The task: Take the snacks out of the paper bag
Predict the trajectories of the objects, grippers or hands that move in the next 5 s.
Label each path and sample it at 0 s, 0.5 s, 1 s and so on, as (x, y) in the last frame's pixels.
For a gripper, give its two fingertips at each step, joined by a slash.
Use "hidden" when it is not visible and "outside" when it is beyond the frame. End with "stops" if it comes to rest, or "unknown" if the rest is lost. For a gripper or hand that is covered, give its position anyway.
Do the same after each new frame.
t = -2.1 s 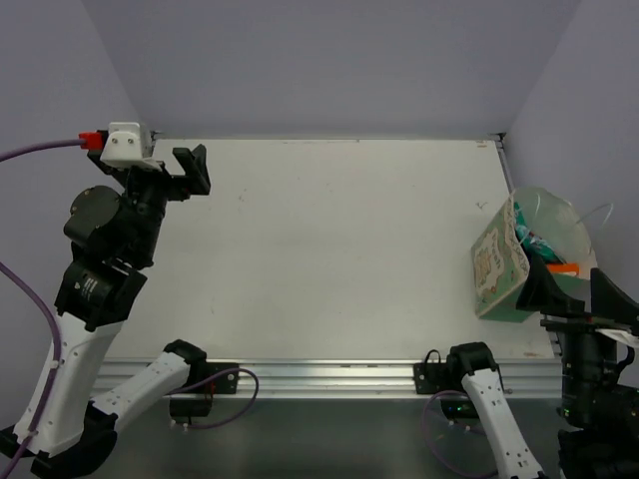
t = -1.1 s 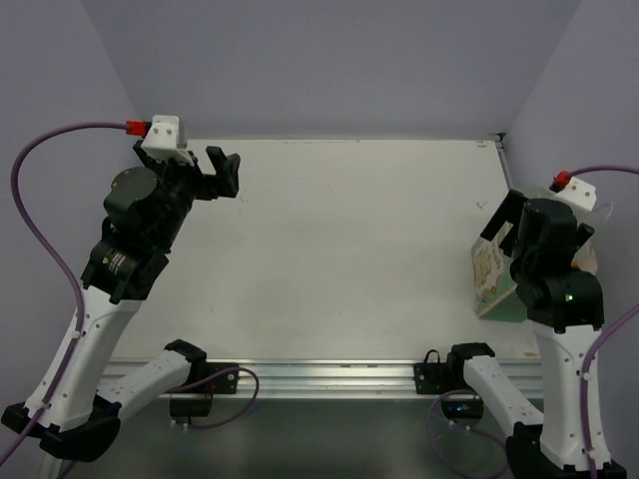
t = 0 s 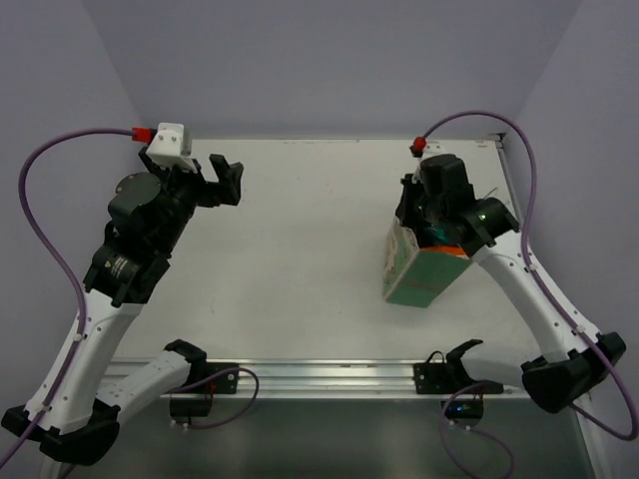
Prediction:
green paper bag: (431, 237) (320, 226) (304, 227) (304, 228) (304, 228) (304, 228) (300, 226) (289, 221) (255, 222) (259, 232) (258, 232)
teal snack packet: (439, 228) (326, 210) (299, 209) (298, 208) (298, 208) (298, 208) (297, 206) (295, 204) (265, 209) (272, 218) (273, 222)
orange snack packet: (440, 254) (335, 233) (317, 237) (316, 237) (316, 237) (316, 237) (312, 238) (301, 240) (262, 247) (273, 256) (270, 259)
blue and red Burts crisp bag: (427, 237) (319, 221) (294, 228) (294, 229) (294, 229) (294, 229) (290, 225) (279, 215) (252, 211) (257, 220) (257, 220)
navy and white crisp bag: hidden hidden (284, 226) (284, 226) (284, 226) (284, 226) (280, 222) (271, 211) (247, 206) (251, 214) (250, 215)
blue Doritos bag: hidden hidden hidden (277, 216) (277, 216) (277, 216) (274, 212) (267, 201) (245, 199) (247, 208) (246, 209)
robot's left gripper: (197, 160)/(240, 165) (200, 172)/(242, 173) (198, 182)/(238, 178) (238, 207)/(270, 201) (256, 211)/(288, 206) (260, 211)/(277, 208) (265, 216)/(267, 215) (250, 187)/(250, 187) (244, 173)/(244, 173) (237, 188)/(237, 188) (241, 192)/(241, 192)
robot's right gripper: (398, 211)/(398, 211) (294, 201)/(295, 201) (263, 201)/(298, 190) (307, 178)/(345, 159) (324, 203)/(362, 185) (337, 206)/(376, 190) (338, 207)/(377, 190) (329, 200)/(366, 179) (294, 194)/(320, 178) (268, 231)/(290, 219) (268, 229)/(276, 226)

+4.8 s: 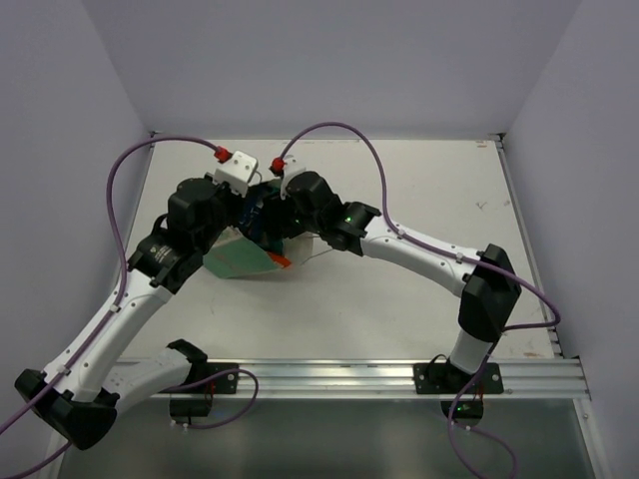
teal snack packet: (272, 220) (275, 225) (352, 174) (364, 182) (365, 197) stops
orange snack packet: (273, 257) (267, 260) (258, 265) (258, 268) (259, 268) (259, 268) (257, 267) (256, 263) (256, 242) (335, 168) (415, 141)
blue and red Burts crisp bag: (257, 220) (257, 222) (256, 225) (257, 227) (258, 229) (258, 230) (256, 231) (255, 230) (262, 220) (260, 233) (260, 234)
robot's left gripper: (239, 190)/(239, 190) (240, 195)/(240, 195) (233, 198)/(233, 198) (237, 202)/(237, 202) stops
robot's right gripper: (264, 227)/(281, 219) (277, 226)/(278, 226) (352, 176)/(353, 175) (367, 172)/(368, 172) (385, 191)/(414, 198) (291, 233)/(311, 206) (258, 275)/(269, 249) (255, 267)/(256, 266) (271, 237)/(271, 236) (350, 156)/(351, 156) (417, 134)/(417, 135)

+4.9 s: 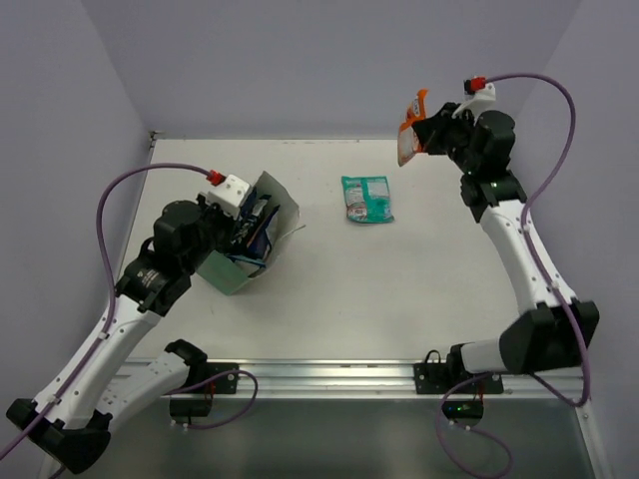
orange snack packet: (412, 129) (425, 192) (429, 205) (429, 208) (429, 208) (429, 208) (429, 208) (429, 208) hidden (429, 208) (429, 208)
blue and red Burts crisp bag: (260, 234) (260, 234) (260, 234) (262, 236) (263, 236) (264, 235) (267, 228) (274, 185) (318, 163) (340, 217) (327, 250)
navy and white crisp bag: (251, 225) (251, 225) (251, 225) (253, 227) (255, 228) (256, 228) (256, 230) (258, 230) (262, 228) stops
robot's left gripper: (236, 207)/(236, 207) (243, 207)/(243, 207) (248, 207)/(248, 207) (250, 208)/(250, 208) (251, 208)/(251, 208) (251, 209)/(251, 209) (250, 212)/(250, 212) (246, 212)/(246, 212) (237, 207)/(237, 207) stops
robot's right gripper: (415, 123)/(415, 123) (427, 176)/(444, 194) (373, 168)/(404, 177) (273, 204)/(301, 200) (269, 247)/(288, 245) (262, 248)/(281, 248) (271, 243)/(272, 242) (262, 173)/(263, 172) (337, 117)/(338, 117) (332, 218)/(332, 218) (355, 265)/(384, 262)

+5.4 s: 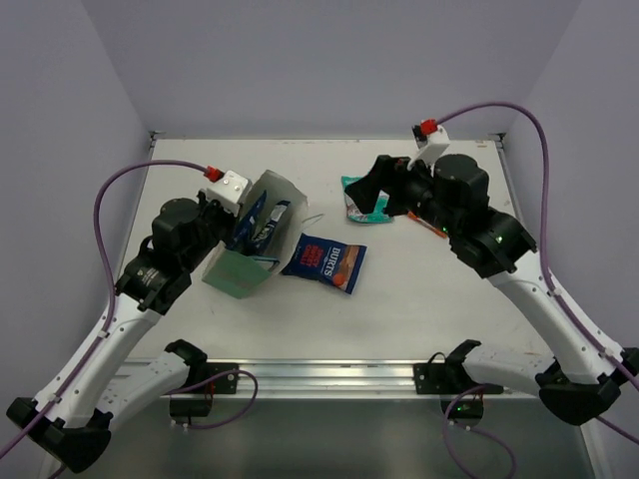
navy and white crisp bag: (267, 229) (267, 231) (267, 232) (270, 224) (283, 175) (330, 148) (393, 204) (385, 239) (386, 251) stops
robot's left gripper: (241, 203)/(241, 203) (244, 204)/(244, 204) (245, 204)/(245, 204) (243, 203)/(243, 203) (238, 203)/(238, 203) (224, 198)/(224, 198) (218, 195)/(218, 195) (223, 195)/(223, 195) (226, 197)/(226, 197) stops
robot's right gripper: (346, 188)/(378, 185) (267, 213)/(292, 210) (264, 224)/(288, 224) (275, 228)/(275, 228) (268, 159)/(269, 159) (356, 91)/(356, 91) (389, 190)/(390, 190) (390, 244)/(415, 253) (381, 183)/(414, 193) (252, 174)/(285, 173) (244, 218)/(274, 218)

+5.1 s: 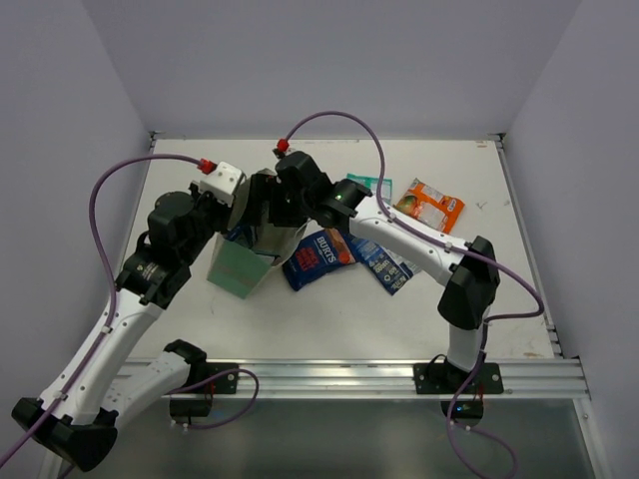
green paper bag: (254, 236) (257, 235) (256, 235) (247, 233) (237, 231) (233, 232) (233, 234) (237, 231) (246, 227) (249, 234) (247, 240)
blue Doritos bag: (243, 224) (247, 222) (257, 209) (303, 163) (343, 121) (313, 145) (307, 180) (320, 207) stops
blue and green crisp bag: (252, 259) (254, 259) (253, 258) (245, 257) (237, 255) (234, 254) (234, 253) (239, 246) (245, 243) (244, 250) (239, 254)
robot's left gripper: (230, 192)/(230, 192) (233, 194)/(233, 194) (229, 197)/(229, 197) (220, 196)/(220, 196) (214, 201)/(214, 201) (208, 205)/(208, 205) (210, 204)/(210, 204) (228, 189)/(228, 189) (246, 184)/(246, 184) (240, 200)/(240, 200) (241, 208)/(241, 208)
robot's right gripper: (243, 220)/(274, 221) (241, 221)/(264, 225) (258, 210)/(259, 210) (289, 141)/(289, 141) (343, 116)/(344, 116) (310, 139)/(310, 139) (305, 188)/(313, 190) (345, 175)/(374, 178) (290, 173)/(312, 162) (270, 249)/(284, 236) (244, 298)/(257, 281)

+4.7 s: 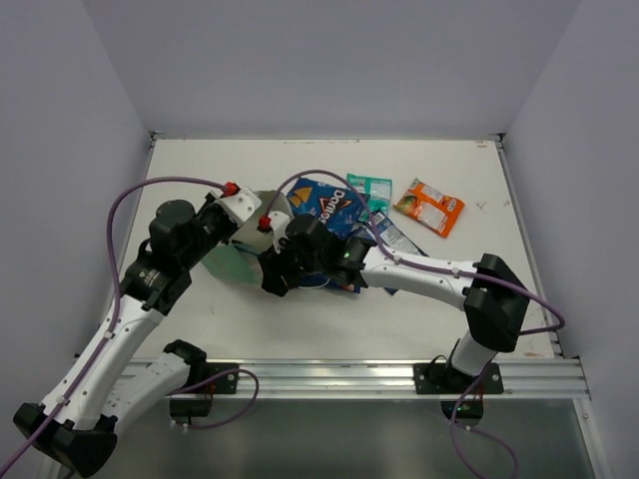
green paper bag: (248, 239) (246, 241) (245, 242) (247, 242) (251, 248) (250, 251) (236, 248) (205, 255) (238, 222) (244, 220) (234, 221)
blue and green crisp bag: (243, 252) (237, 256) (234, 257) (234, 259) (233, 259) (231, 259) (237, 243) (289, 193) (427, 189) (444, 255) (448, 266)
robot's left gripper: (240, 200)/(240, 200) (239, 220)/(239, 220) (239, 225)/(239, 225) (242, 223)/(242, 223) (242, 217)/(242, 217) (244, 215)/(244, 215) (239, 220)/(239, 220) (228, 214)/(228, 214) (218, 185)/(218, 185) (214, 174)/(214, 174) (202, 178)/(202, 178)
robot's right gripper: (263, 288)/(276, 273) (243, 285)/(257, 269) (233, 267)/(247, 246) (232, 274)/(246, 247) (235, 270)/(250, 242) (235, 264)/(241, 251) (246, 250)/(247, 250) (301, 207)/(301, 206) (434, 193)/(435, 193) (446, 247)/(454, 265) (491, 193)/(512, 225)

